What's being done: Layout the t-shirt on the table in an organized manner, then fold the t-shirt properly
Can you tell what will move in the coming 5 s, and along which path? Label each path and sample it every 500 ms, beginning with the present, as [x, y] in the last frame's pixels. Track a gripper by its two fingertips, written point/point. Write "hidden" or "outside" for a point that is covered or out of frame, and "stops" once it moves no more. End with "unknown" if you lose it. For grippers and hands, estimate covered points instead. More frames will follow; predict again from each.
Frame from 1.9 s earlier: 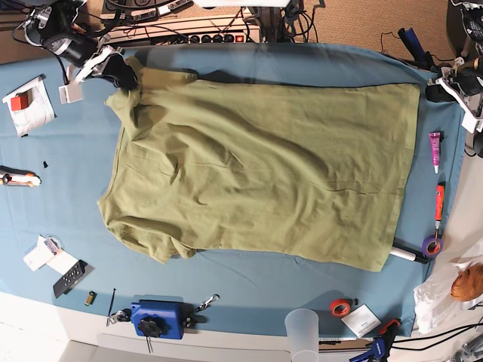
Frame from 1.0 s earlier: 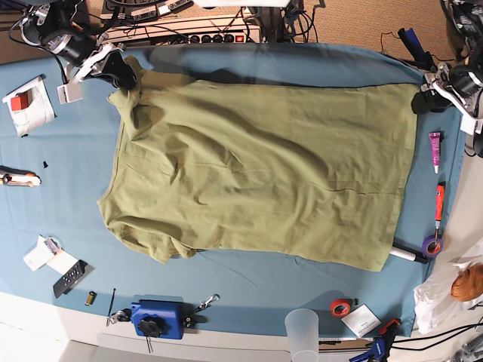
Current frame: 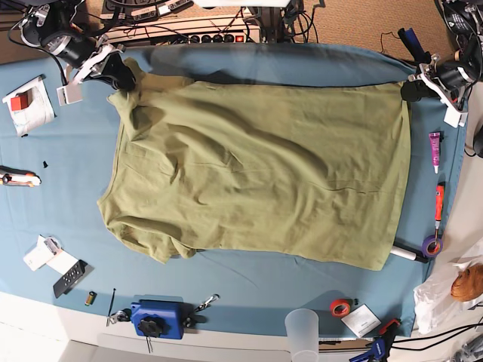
olive green t-shirt: [260, 167] [258, 169] [258, 172] [258, 175] [258, 178] [259, 184] [260, 189] stops
robot's left gripper: [408, 101]/[407, 101] [429, 121]/[428, 121] [429, 115]/[429, 115] [445, 126]/[445, 126] [437, 142]/[436, 142] [416, 180]/[415, 180] [413, 184]/[412, 184] [414, 182]/[403, 182] [419, 176]/[407, 176] [435, 145]/[417, 145] [474, 149]/[458, 152]
robot's right gripper: [135, 78]/[134, 79] [135, 78]/[134, 79] [131, 88]/[130, 88] [116, 95]/[115, 96] [125, 113]/[124, 113] [126, 143]/[125, 144] [136, 162]/[135, 162] [143, 166]/[133, 169] [100, 176]/[91, 177] [90, 137]/[81, 137] [96, 126]/[79, 126]

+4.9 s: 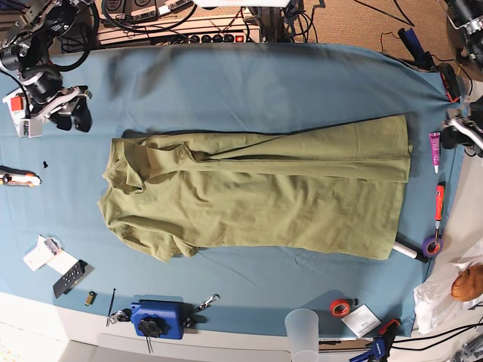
olive green t-shirt: [258, 189] [258, 189] [258, 189] [258, 189] [258, 187] [258, 185] [257, 180] [257, 168] [258, 160] stops
robot's left gripper: [465, 148]/[448, 151] [472, 152]/[456, 154] [434, 148]/[419, 150] [425, 149]/[408, 152] [405, 157]/[396, 160] [395, 151]/[393, 151] [406, 148]/[405, 148] [408, 128]/[407, 128] [413, 126]/[401, 126] [431, 161]/[417, 160] [443, 186]/[427, 185]
robot's right gripper: [92, 122]/[75, 122] [126, 138]/[111, 137] [129, 143]/[115, 141] [131, 141]/[118, 139] [131, 140]/[119, 139] [122, 142]/[121, 142] [105, 138]/[104, 138] [103, 109]/[102, 109] [101, 112]/[92, 111] [65, 159]/[57, 158] [115, 244]/[103, 247]

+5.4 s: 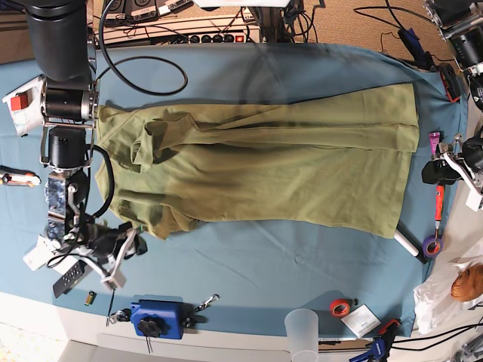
olive green t-shirt: [258, 160] [258, 160] [258, 160] [258, 160] [258, 160] [258, 160] [258, 160] [260, 154] [261, 144] [261, 141] [261, 140]
robot's left gripper: [443, 186]/[427, 185] [442, 186]/[427, 186] [427, 211]/[426, 211] [407, 255]/[386, 250] [402, 230]/[384, 229] [388, 229]/[387, 229] [391, 222]/[390, 223] [411, 207]/[410, 207] [407, 187]/[407, 188] [411, 180]/[410, 180] [415, 183]/[415, 183]
robot's right gripper: [145, 241]/[134, 245] [145, 220]/[134, 224] [143, 218]/[142, 218] [144, 216]/[143, 216] [143, 215]/[142, 215] [143, 216]/[143, 216] [135, 214]/[135, 214] [121, 198]/[120, 198] [121, 175]/[121, 175] [108, 161]/[107, 161] [110, 159]/[109, 159]

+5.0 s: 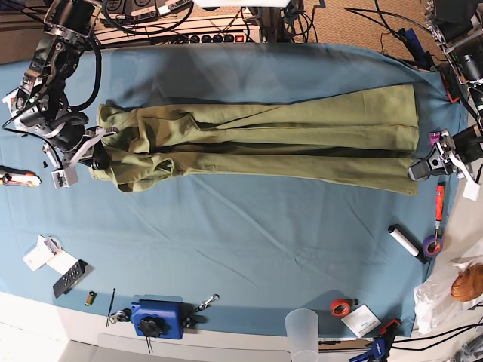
olive green t-shirt: [261, 140] [261, 141] [259, 135] [258, 132] [258, 132] [258, 132] [258, 132] [258, 132] [254, 134] [234, 137] [208, 140]
robot's left gripper: [415, 183]/[415, 183] [417, 192]/[417, 192] [412, 154]/[412, 154] [415, 148]/[407, 149] [418, 145]/[409, 146] [422, 152]/[412, 153] [392, 154]/[380, 154] [395, 146]/[393, 146] [389, 169]/[386, 167] [333, 165]/[330, 163] [241, 165]/[238, 162]
robot's right gripper: [110, 159]/[109, 159] [99, 176]/[98, 176] [106, 140]/[105, 140] [110, 130]/[99, 133] [113, 132]/[102, 135] [113, 132]/[102, 135] [113, 132]/[102, 135] [113, 132]/[102, 135] [123, 131]/[112, 134] [124, 134]/[113, 137] [124, 136]/[113, 139]

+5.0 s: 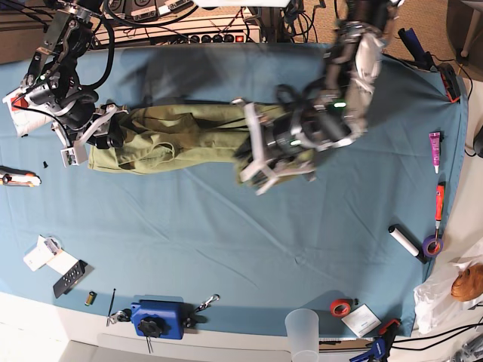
olive green t-shirt: [208, 140] [198, 140] [200, 140] [201, 139] [202, 138] [202, 138] [197, 139] [176, 141] [154, 144] stops
robot's left gripper: [241, 165]/[238, 162] [217, 170]/[202, 155] [243, 181]/[222, 166] [238, 127]/[222, 113] [235, 137]/[219, 121] [236, 136]/[219, 121] [238, 132]/[222, 117] [241, 126]/[225, 111] stops
robot's right gripper: [124, 136]/[113, 139] [124, 136]/[113, 138] [124, 138]/[113, 141] [118, 157]/[105, 162] [116, 139]/[90, 144] [96, 131]/[80, 128] [133, 133]/[120, 131] [99, 156]/[98, 156] [89, 148]/[86, 148] [55, 157]/[47, 155] [45, 140]/[31, 138]

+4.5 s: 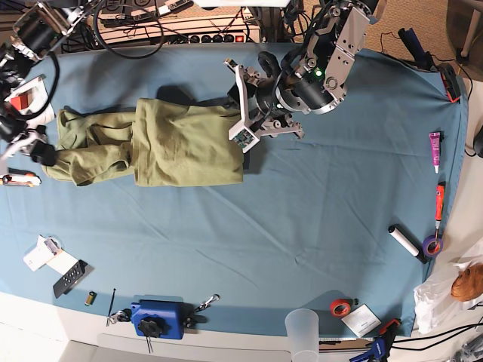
olive green t-shirt: [150, 145] [151, 145] [151, 145] [151, 145] [141, 150] [133, 155] [152, 155] [165, 155] [165, 155] [166, 154] [172, 150]
robot's left gripper: [240, 124]/[225, 110] [240, 124]/[225, 110] [240, 123]/[225, 110] [240, 123]/[225, 110] [241, 122]/[227, 109] [244, 119]/[229, 106] [311, 128]/[294, 119] [312, 127]/[294, 118] [312, 128]/[294, 119] stops
robot's right gripper: [58, 157]/[50, 155] [45, 139]/[31, 136] [59, 146]/[50, 139] [87, 146]/[80, 141] [67, 147]/[65, 147] [95, 166]/[92, 167] [148, 165]/[144, 166] [185, 138]/[172, 147] [188, 137]/[175, 147] [145, 181]/[138, 184] [159, 134]/[158, 134]

